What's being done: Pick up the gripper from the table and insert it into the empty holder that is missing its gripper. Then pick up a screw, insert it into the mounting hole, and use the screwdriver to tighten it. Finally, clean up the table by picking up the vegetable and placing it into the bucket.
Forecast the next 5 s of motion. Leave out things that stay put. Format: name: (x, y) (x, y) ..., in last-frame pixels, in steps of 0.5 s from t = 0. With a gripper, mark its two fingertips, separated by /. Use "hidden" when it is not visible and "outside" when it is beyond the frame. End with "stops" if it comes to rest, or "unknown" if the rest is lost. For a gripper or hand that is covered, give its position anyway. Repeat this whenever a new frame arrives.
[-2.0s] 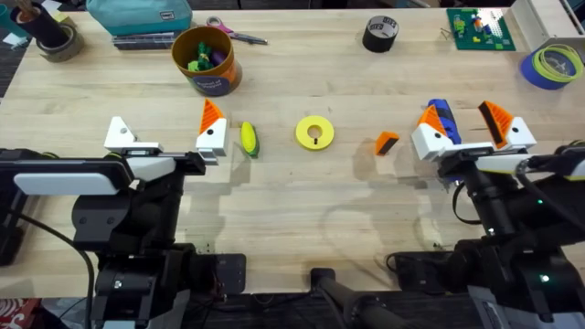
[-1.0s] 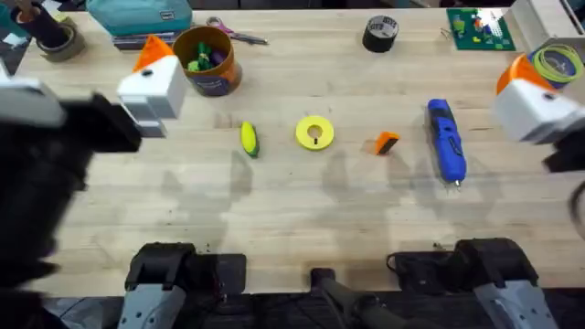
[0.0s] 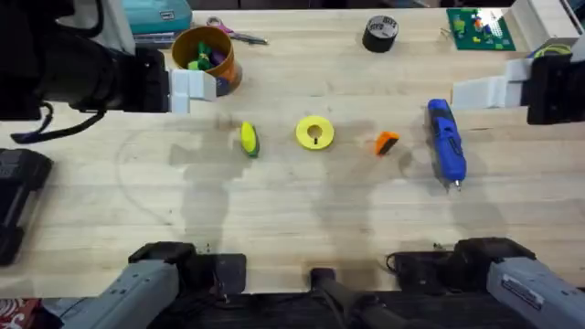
left gripper: (114, 93)/(212, 90) (134, 120)/(231, 113) (199, 139)/(263, 132) (221, 139)/(260, 140) (228, 130)/(245, 136) (197, 101)/(232, 104) (156, 93)/(246, 89) (144, 72)/(247, 76) (133, 45)/(233, 64) (100, 25)/(193, 40) (125, 43)/(238, 77)

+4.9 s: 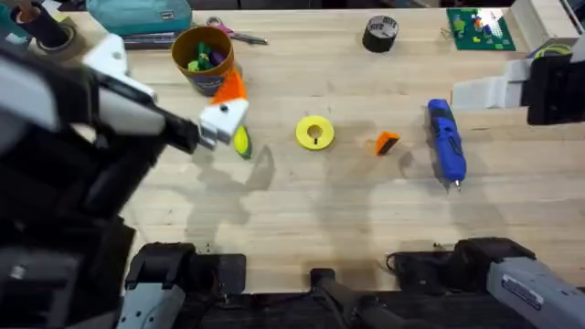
left gripper: (116, 36)/(233, 67) (161, 71)/(257, 116) (207, 106)/(281, 165) (252, 141)/(304, 214) (245, 135)/(302, 200) (240, 131)/(300, 192) stops
right gripper: (452, 95)/(544, 95) (452, 95)/(544, 95) (452, 95)/(544, 95) (452, 95)/(544, 95) (452, 95)/(544, 95) (452, 95)/(544, 95) (452, 95)/(544, 95) (440, 101)/(527, 102) (410, 115)/(486, 118) (380, 129)/(445, 134) (377, 140)/(434, 153)

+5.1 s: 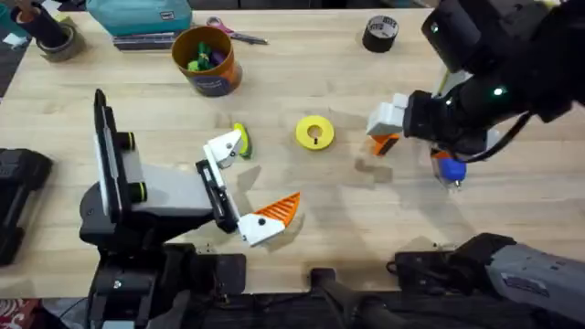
orange gripper finger with black pad: (387, 143) (387, 143) (386, 143) (389, 146) (394, 114) (400, 31) (341, 10) (300, 23) (293, 85) (285, 114) (272, 138)
right gripper: (377, 142)/(432, 156) (369, 139)/(416, 151) (375, 140)/(399, 146) (382, 144)/(396, 148) (387, 112)/(397, 118) (391, 25)/(398, 39) (340, 5)/(346, 21) (304, 20)/(310, 36) (298, 82)/(304, 93) (290, 109)/(296, 120) (278, 132)/(284, 144)

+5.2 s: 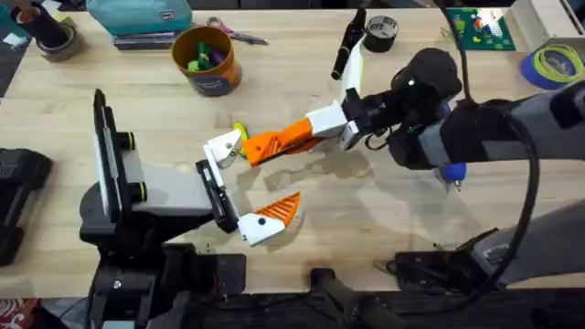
orange gripper finger with black pad: (266, 147) (261, 162) (261, 159) (261, 159) (260, 157) (260, 154) (259, 153) (258, 151) (255, 150) (250, 149) (246, 147)
right gripper: (272, 141)/(278, 153) (269, 154)/(274, 165) (268, 152)/(273, 164) (269, 152)/(274, 164) (268, 150)/(273, 162) (267, 147)/(272, 160) (266, 146)/(272, 159) (265, 145)/(271, 158) (262, 144)/(267, 157) (256, 142)/(262, 156) (251, 140)/(257, 153)

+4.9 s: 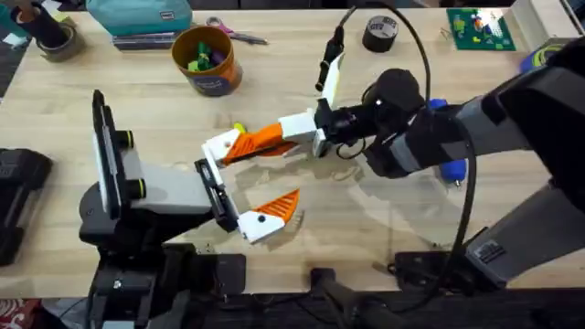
left gripper: (239, 130)/(299, 188) (239, 130)/(299, 188) (239, 130)/(299, 188) (238, 129)/(299, 188) (238, 129)/(299, 187) (237, 128)/(298, 185) (236, 128)/(298, 184) (243, 131)/(297, 184) (273, 143)/(299, 187) stops
right gripper: (251, 140)/(257, 154) (249, 139)/(255, 153) (247, 138)/(253, 152) (247, 138)/(253, 152) (248, 138)/(253, 152) (246, 137)/(252, 152) (245, 136)/(250, 151) (243, 135)/(250, 152) (239, 133)/(248, 157) (241, 131)/(251, 155) (250, 130)/(257, 153)

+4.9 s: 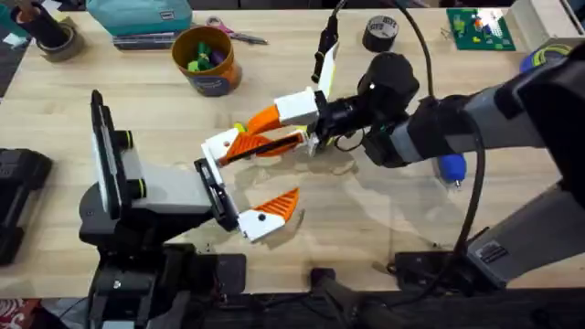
right gripper: (248, 131)/(255, 154) (257, 127)/(263, 149) (312, 90)/(311, 117) (346, 68)/(348, 98) (367, 95)/(403, 98) (352, 131)/(398, 108) (353, 129)/(401, 103) (327, 137)/(371, 114) (316, 143)/(353, 120) (313, 142)/(341, 125) (311, 141)/(330, 130)

